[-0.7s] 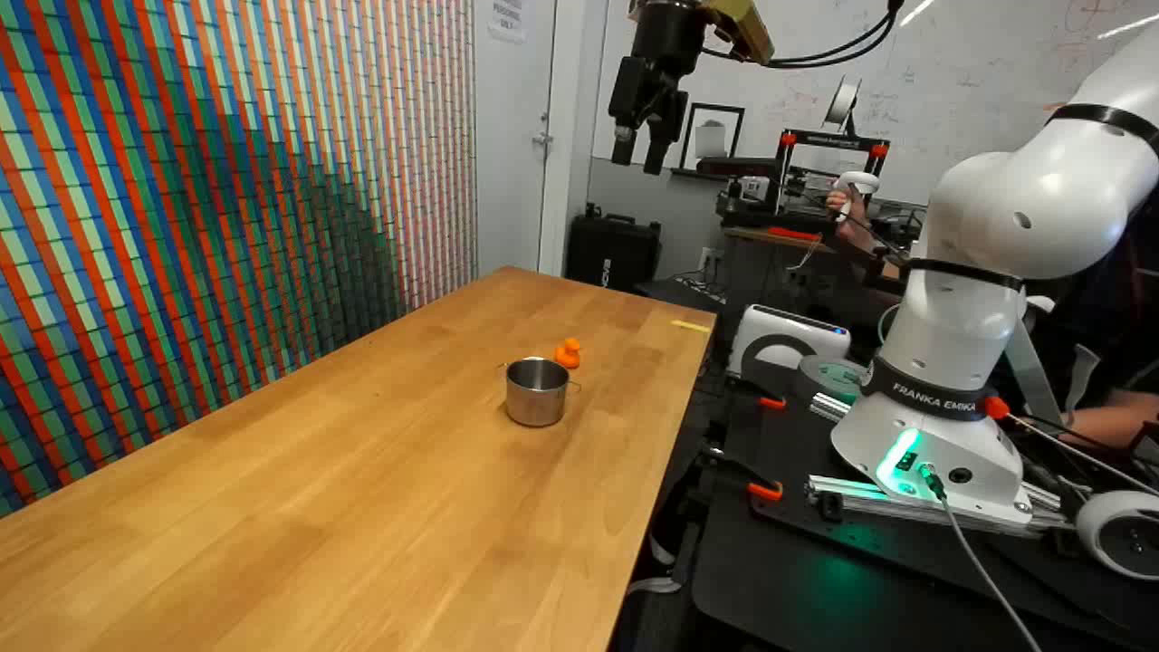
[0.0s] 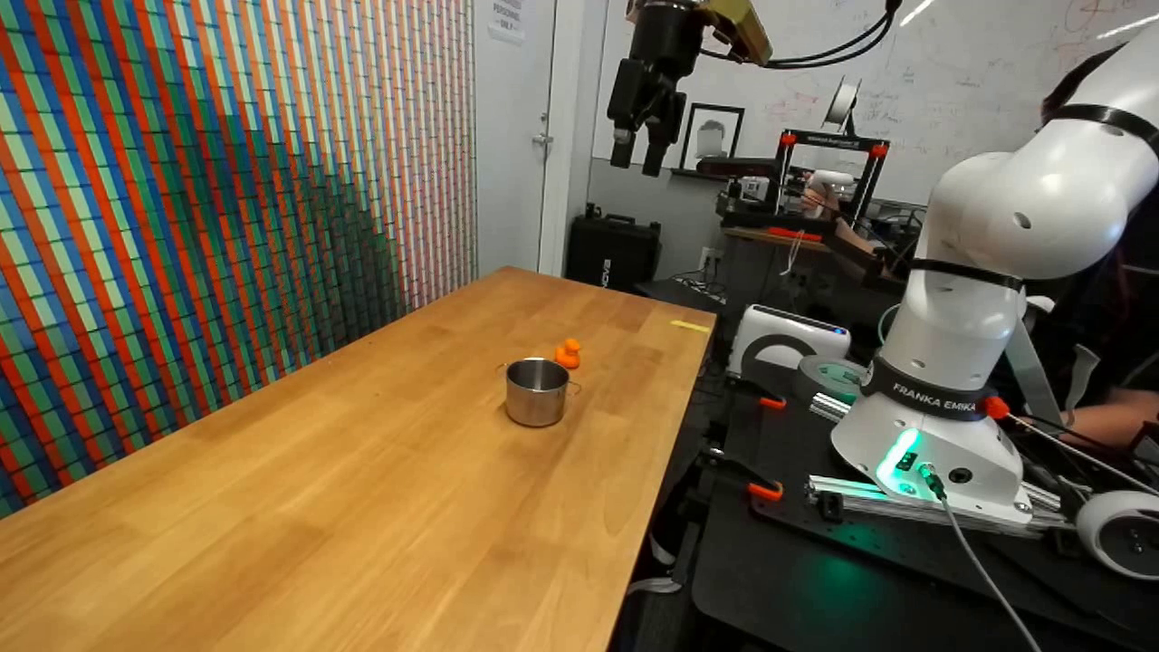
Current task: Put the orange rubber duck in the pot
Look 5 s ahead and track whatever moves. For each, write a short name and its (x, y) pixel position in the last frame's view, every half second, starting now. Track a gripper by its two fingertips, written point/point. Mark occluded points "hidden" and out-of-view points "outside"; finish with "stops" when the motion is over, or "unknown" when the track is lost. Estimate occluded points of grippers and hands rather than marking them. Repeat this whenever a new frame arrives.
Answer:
orange rubber duck: (567, 355) (567, 355) (567, 355) (567, 355) (567, 355) (568, 355) (568, 355) (552, 331) (537, 329) (532, 362) (529, 382)
gripper: (649, 175)/(620, 168) (609, 167)/(579, 165) (590, 202)/(562, 205) (588, 249)/(563, 260) (582, 293)/(560, 310) (581, 329)/(560, 349) (570, 359)/(555, 373) (559, 347)/(547, 355) (528, 297)/(512, 300) (528, 306)/(511, 308) (539, 303)/(506, 307)

